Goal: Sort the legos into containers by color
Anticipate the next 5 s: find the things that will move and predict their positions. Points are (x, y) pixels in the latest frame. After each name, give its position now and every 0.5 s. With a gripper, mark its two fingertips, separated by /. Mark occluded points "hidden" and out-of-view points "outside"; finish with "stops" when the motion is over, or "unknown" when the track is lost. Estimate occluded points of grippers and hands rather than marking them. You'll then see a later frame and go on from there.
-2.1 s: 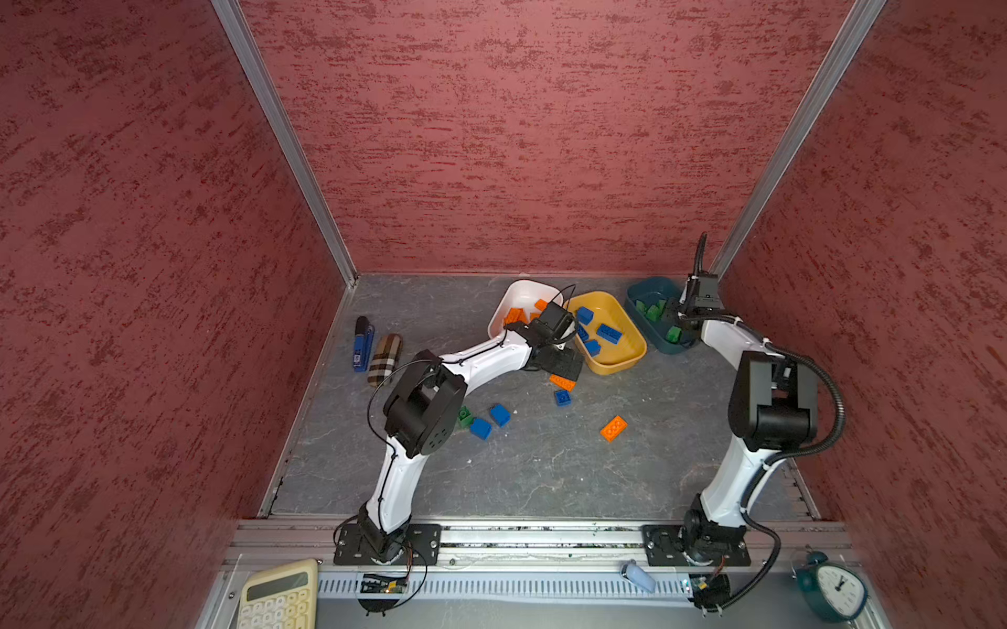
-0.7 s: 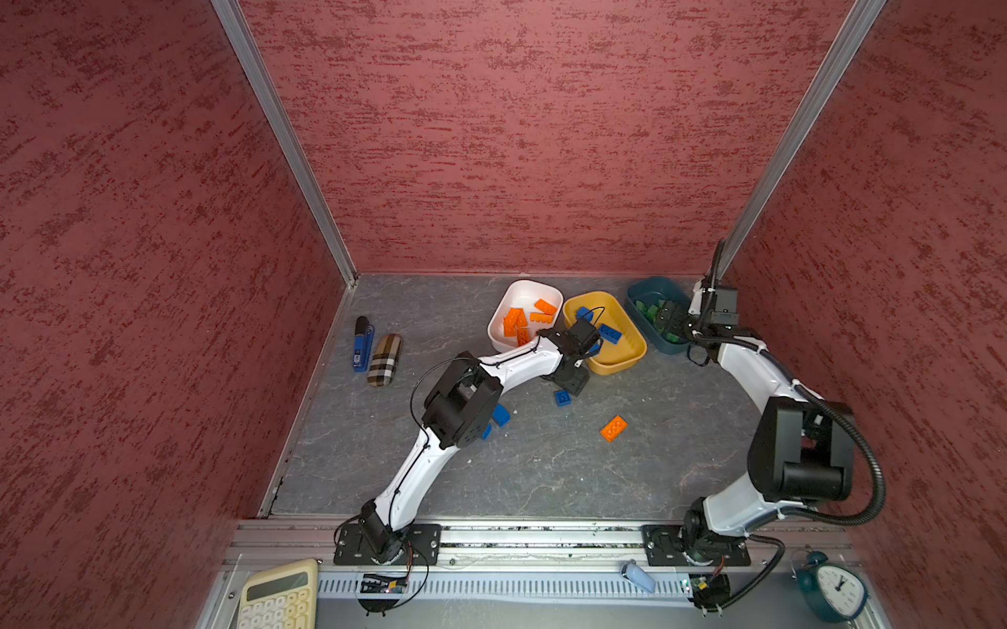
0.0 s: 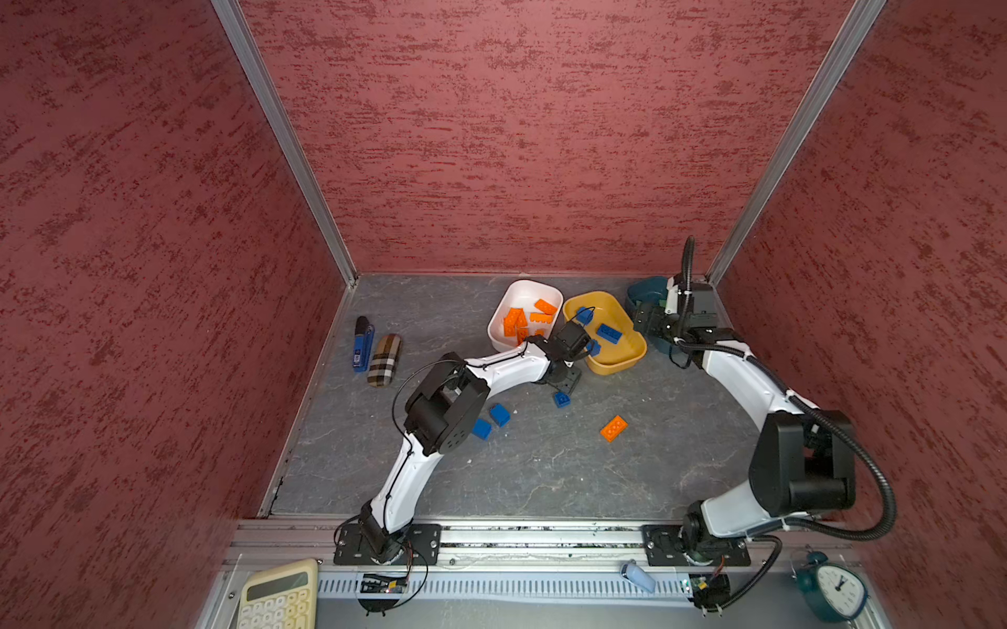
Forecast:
small blue lego brick: (562, 398) (562, 398) (562, 398) hidden hidden hidden hidden hidden hidden hidden (590, 326)
robot's left gripper: (550, 371)/(570, 383) (542, 333)/(564, 337) (520, 315)/(542, 313) (519, 306)/(540, 301) (517, 305)/(543, 298) (513, 306)/(545, 296) (508, 314)/(540, 304) (503, 315)/(536, 304) (481, 328)/(514, 314) (457, 361)/(491, 346) (439, 412)/(474, 396)
robot's right gripper: (635, 314)/(671, 321) (605, 331)/(642, 330) (577, 342)/(612, 333) (553, 367)/(585, 354) (541, 400)/(570, 385) (545, 407)/(568, 399) (550, 402)/(564, 397) (555, 396)/(566, 392) (595, 339)/(607, 339) (590, 308)/(611, 309) (601, 310)/(636, 314)

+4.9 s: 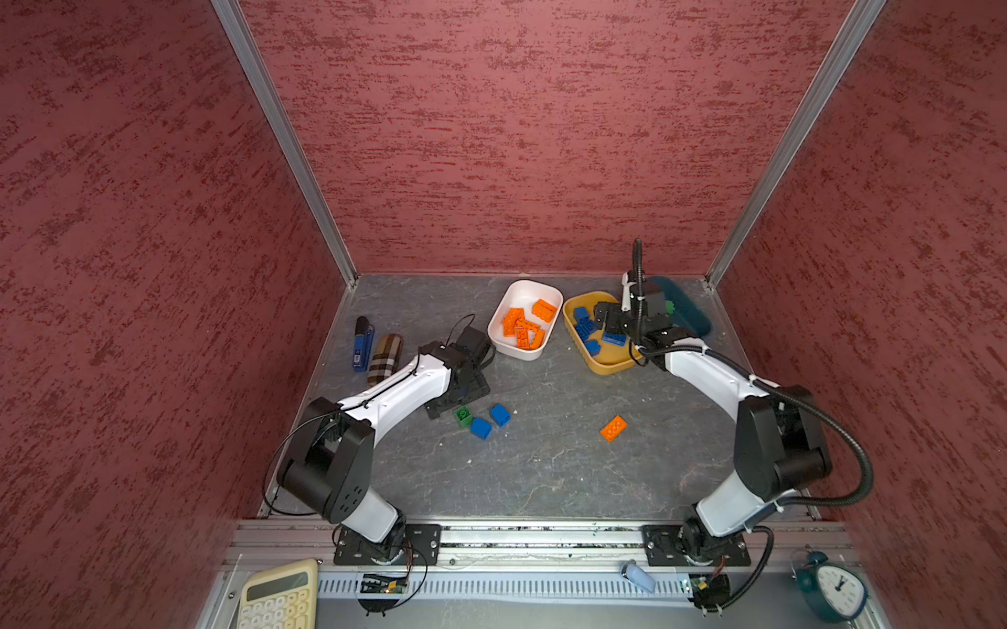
green lego brick: (463, 415) (464, 418) hidden hidden hidden (546, 318) (555, 316) (603, 310) (654, 319) (665, 326) hidden
robot's left gripper: (439, 408)/(475, 392) (451, 417)/(473, 407) (461, 416)/(472, 411) (480, 372)/(490, 366) (526, 322)/(534, 315) (539, 317)/(546, 309) (540, 316)/(550, 304) (525, 323)/(553, 304) (505, 333)/(539, 321) (497, 380)/(535, 388) (491, 401)/(522, 415)
robot's right gripper: (597, 308)/(632, 311) (613, 305)/(649, 313) (616, 314)/(653, 322) (600, 314)/(632, 320) (551, 335)/(572, 332) (536, 316)/(555, 317) (541, 309)/(552, 309) (593, 308)/(607, 311) (658, 306)/(673, 312) (653, 303)/(681, 314) (655, 302)/(688, 318)

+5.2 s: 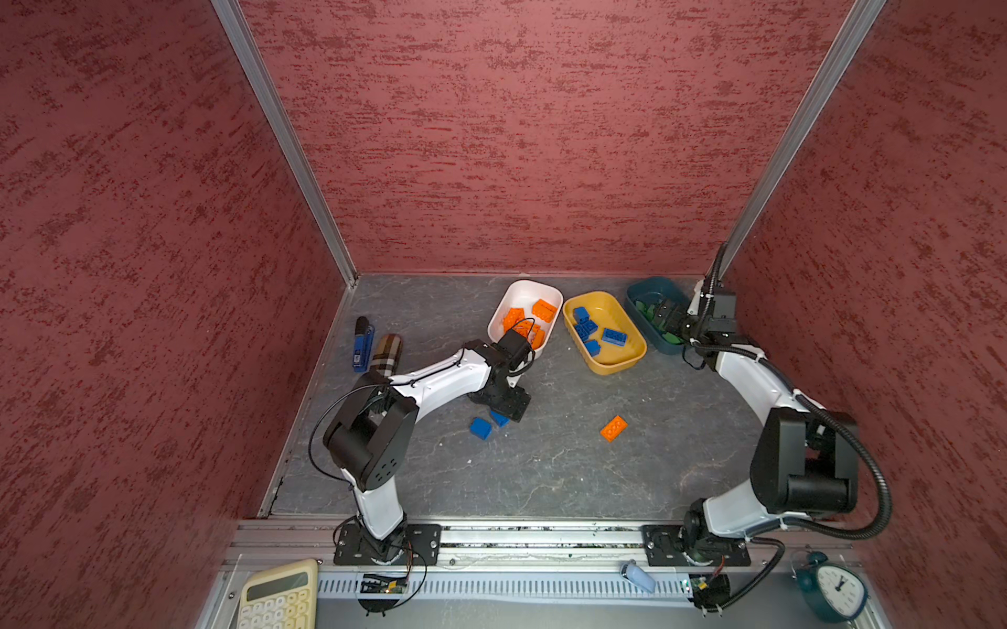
square blue lego brick: (499, 414) hidden hidden hidden hidden (598, 332) (596, 332) (596, 332) (596, 332) (596, 332) hidden
robot's left gripper: (492, 404)/(521, 417) (494, 412)/(512, 422) (508, 399)/(522, 406) (571, 342)/(586, 347) (591, 317)/(606, 317) (587, 315)/(605, 312) (587, 318)/(615, 312) (564, 313)/(594, 305) (541, 320)/(570, 308) (525, 314)/(555, 302) (494, 326)/(526, 313)
robot's right gripper: (655, 308)/(687, 324) (650, 310)/(681, 327) (641, 320)/(672, 334) (640, 330)/(672, 346) (633, 365)/(663, 384) (613, 396)/(643, 416) (599, 419)/(633, 434) (598, 426)/(628, 434) (596, 424)/(615, 426) (589, 421)/(602, 421) (567, 387)/(579, 387)

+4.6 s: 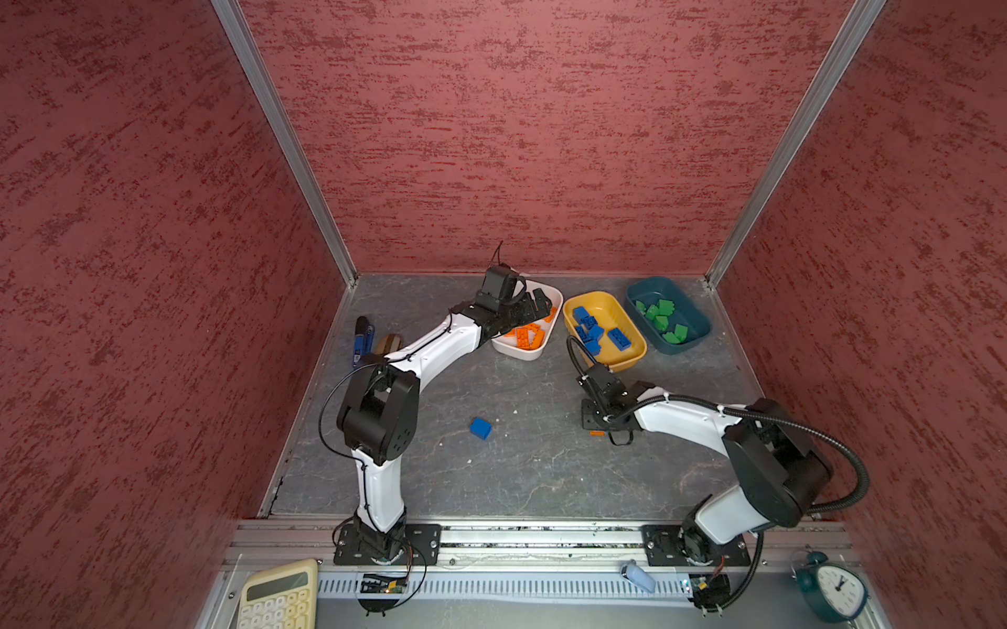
orange lego brick: (598, 426) hidden hidden hidden (526, 302) (526, 302) (526, 302) (526, 302) (526, 302) hidden hidden
square blue lego brick: (480, 428) (480, 428) (480, 428) (480, 428) (481, 429) (487, 430) (495, 431) hidden hidden (599, 314) (599, 314)
robot's left gripper: (520, 315)/(550, 303) (487, 328)/(519, 314) (461, 366)/(495, 349) (459, 411)/(497, 396) (460, 436)/(490, 420) (472, 437)/(488, 428) (484, 432)/(497, 426) (528, 374)/(540, 371) (583, 319)/(594, 316) (584, 309)/(612, 304) (439, 315)/(475, 308)
robot's right gripper: (587, 419)/(600, 419) (557, 372)/(568, 371) (528, 314)/(538, 313) (518, 294)/(539, 290) (534, 304)/(568, 294) (557, 328)/(592, 320) (572, 328)/(610, 326) (601, 333)/(638, 342) (627, 338)/(662, 355) (642, 340)/(679, 357) (667, 356)/(706, 369)

